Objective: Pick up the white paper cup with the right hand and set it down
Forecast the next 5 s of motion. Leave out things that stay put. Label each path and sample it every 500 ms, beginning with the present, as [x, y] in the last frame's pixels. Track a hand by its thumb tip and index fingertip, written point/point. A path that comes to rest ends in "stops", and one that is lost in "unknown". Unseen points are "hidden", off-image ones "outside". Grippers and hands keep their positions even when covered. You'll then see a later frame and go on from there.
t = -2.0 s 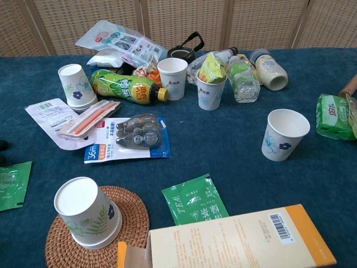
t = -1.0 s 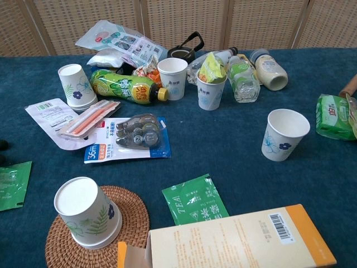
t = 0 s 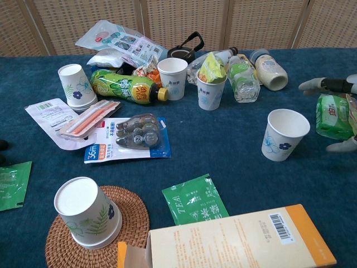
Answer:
white paper cup with floral print: [284, 136] [284, 136] [284, 136] [283, 137] [287, 135] [302, 125] [320, 119] [306, 133] [302, 132] stops
right robot hand: [327, 149]/[304, 93] [308, 150]/[288, 97] [305, 150]/[287, 109] [297, 148]/[283, 113] [298, 143]/[287, 113] [313, 135]/[299, 108] [330, 130]/[316, 106] [319, 144]/[293, 106] [314, 152]/[282, 105] [326, 142]/[296, 107] [328, 146]/[302, 115]

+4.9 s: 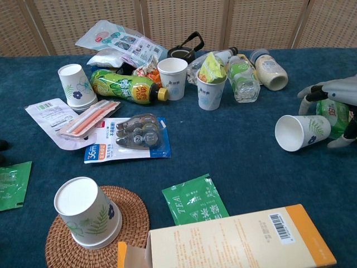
white paper cup with floral print: [302, 132] [305, 133] [308, 128] [315, 113] [309, 108] [306, 104] [302, 103] [297, 107] [294, 112] [284, 123] [281, 126]
right robot hand: [328, 145]/[301, 114] [327, 147]/[307, 119] [326, 138]/[311, 113] [332, 120]/[316, 98] [328, 110]/[310, 88] [325, 102]/[304, 83] [321, 99]/[299, 83] [316, 102]/[295, 89] [313, 108]/[291, 96] [317, 113]/[270, 86] [327, 104]/[275, 72]

